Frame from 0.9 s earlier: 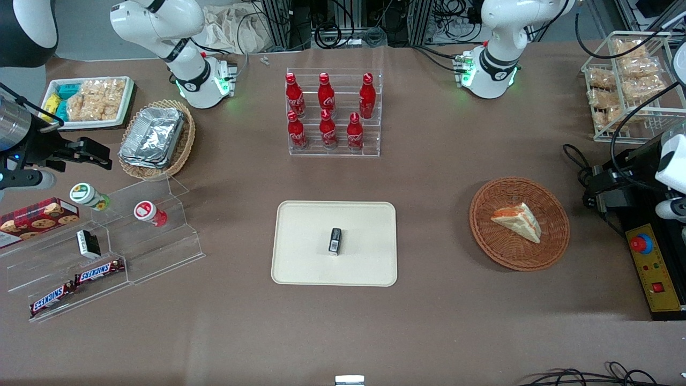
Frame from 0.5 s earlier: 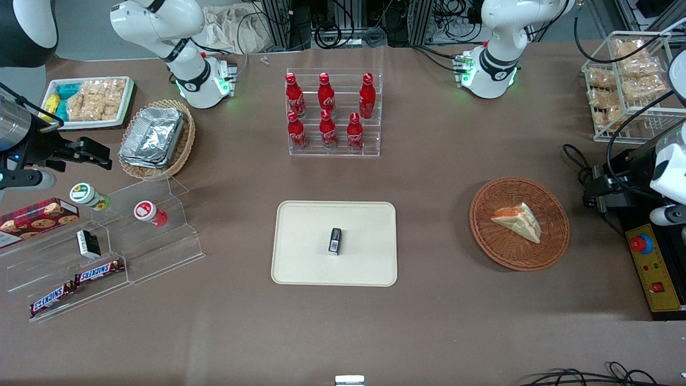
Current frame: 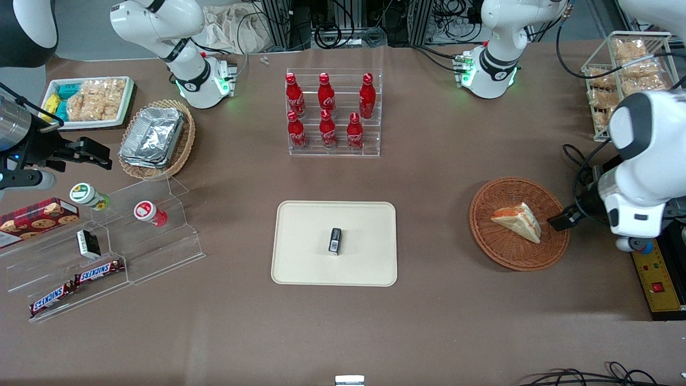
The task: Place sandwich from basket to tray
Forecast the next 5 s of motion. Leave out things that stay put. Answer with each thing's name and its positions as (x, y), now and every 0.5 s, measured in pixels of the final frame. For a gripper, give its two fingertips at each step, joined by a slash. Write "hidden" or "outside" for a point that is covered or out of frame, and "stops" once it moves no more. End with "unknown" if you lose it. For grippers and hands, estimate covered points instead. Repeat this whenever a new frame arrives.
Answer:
triangular sandwich: (519, 222) (519, 222) (519, 222) (519, 222) (523, 227) (539, 220) (462, 236) (418, 245) (399, 247) (381, 249) (381, 249)
gripper: (555, 229)/(579, 207) (531, 233)/(547, 209) (516, 231)/(530, 208) (514, 230)/(525, 213) (523, 231)/(528, 224) (537, 219)/(543, 214) (468, 220)/(475, 218) (385, 236)/(392, 236) (377, 243)/(383, 244) (375, 245)/(391, 247) (403, 241)/(438, 241)

